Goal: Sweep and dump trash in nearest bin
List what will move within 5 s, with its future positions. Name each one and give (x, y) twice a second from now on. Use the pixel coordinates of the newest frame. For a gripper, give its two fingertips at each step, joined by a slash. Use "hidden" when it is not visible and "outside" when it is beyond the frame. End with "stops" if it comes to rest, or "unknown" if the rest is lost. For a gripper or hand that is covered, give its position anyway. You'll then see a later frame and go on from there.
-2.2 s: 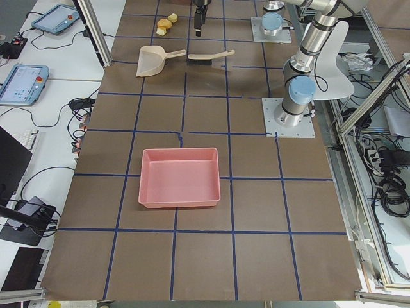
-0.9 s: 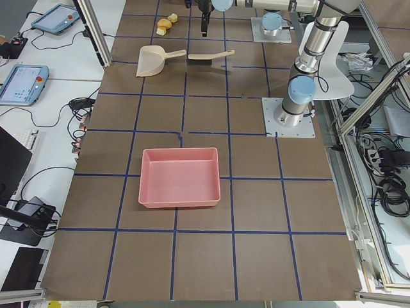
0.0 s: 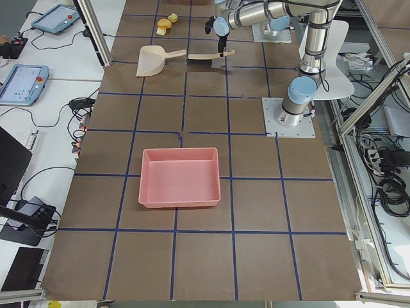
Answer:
beige hand brush: (207, 58) (207, 58) (207, 55) (207, 50) (210, 48) (208, 45) (202, 41) (197, 37) (188, 31) (178, 25) (170, 21)
beige dustpan: (154, 60) (154, 60) (154, 60) (154, 60) (154, 60) (154, 61) (154, 61) (154, 61) (157, 50) (161, 34) (167, 20)
robot's left gripper: (221, 56)/(224, 47) (223, 58)/(225, 50) (225, 58)/(226, 55) (225, 54)/(225, 52) (230, 51)/(230, 49) (235, 50)/(236, 48) (230, 45)/(230, 42) (222, 38)/(222, 36) (204, 26)/(204, 23) (196, 21)/(196, 18) (195, 22)/(196, 19)
robot's right gripper: outside outside (185, 3)/outside (175, 28)/(175, 20) (172, 45)/(171, 37) (174, 54)/(173, 46) (176, 58)/(175, 50) (177, 58)/(176, 54) (177, 55)/(176, 51) (178, 32)/(177, 29) outside

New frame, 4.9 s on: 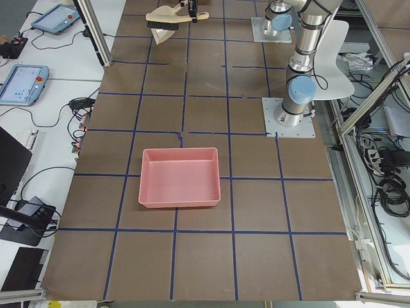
beige dustpan: (164, 22) (174, 12) (183, 2) (186, 2) (187, 2) (185, 3) (184, 5) (183, 8) (182, 10) (181, 12) (181, 14)
robot's left gripper: (195, 22)/(196, 19) (196, 22)/(196, 19) (196, 22)/(197, 19) (197, 21)/(197, 18) (197, 22)/(197, 19) (196, 23)/(196, 20) (191, 21)/(191, 18) (189, 21)/(189, 18) (187, 25)/(186, 23) stops
robot's right gripper: (183, 7)/(182, 4) outside outside outside outside outside outside outside outside outside outside

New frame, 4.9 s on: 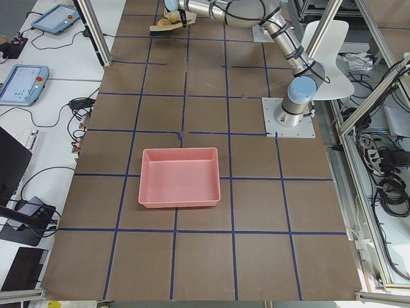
beige hand brush: (168, 28) (169, 27) (170, 27) (174, 23) (179, 16) (185, 11) (187, 12) stops
orange bread roll: (164, 23) (165, 22) (167, 20) hidden hidden hidden hidden hidden (187, 8) stops
small pale yellow lump: (172, 18) (173, 17) (173, 17) hidden hidden hidden hidden hidden (184, 5) stops
robot's left gripper: (184, 26)/(184, 24) (183, 27)/(183, 25) (183, 29)/(183, 27) (189, 25)/(190, 23) (194, 21)/(196, 19) (198, 17)/(200, 15) (202, 17)/(204, 15) stops

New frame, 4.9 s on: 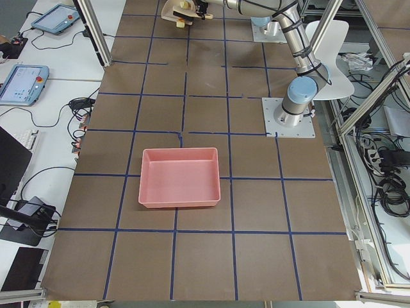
beige hand brush: (188, 14) (187, 15) (184, 20) (184, 21) (186, 19) (186, 14) (187, 9) (187, 8) (187, 7) (188, 8) (195, 31)
yellow sponge piece: (181, 24) (181, 24) hidden hidden hidden hidden (179, 14) (177, 15) (175, 15) stops
robot's left gripper: (204, 19)/(205, 17) (204, 19)/(205, 17) (199, 21)/(199, 19) (203, 19)/(202, 17) (202, 18)/(202, 16) (200, 17)/(201, 15) (199, 17)/(201, 16) (198, 15)/(200, 14) (199, 10)/(201, 9) (201, 15)/(203, 13) (210, 38)/(212, 37)

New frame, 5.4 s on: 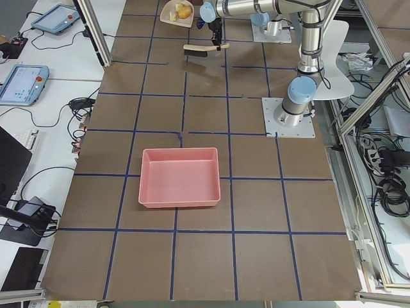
beige hand brush: (201, 50) (204, 53) (206, 56) (207, 58) stops
robot's left gripper: (219, 50)/(220, 49) (223, 53)/(224, 51) (226, 54)/(226, 53) (226, 57)/(226, 55) (223, 59)/(223, 57) (224, 60)/(224, 58) (224, 61)/(224, 58) (222, 60)/(222, 54) (217, 54)/(217, 47) (208, 43)/(210, 34) (197, 37)/(200, 26)

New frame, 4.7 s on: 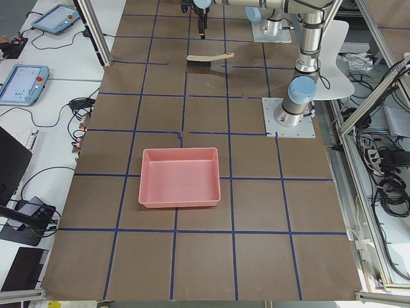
robot's left gripper: (203, 39)/(205, 29) (189, 41)/(192, 29) (189, 46)/(192, 34) (191, 47)/(196, 36) stops

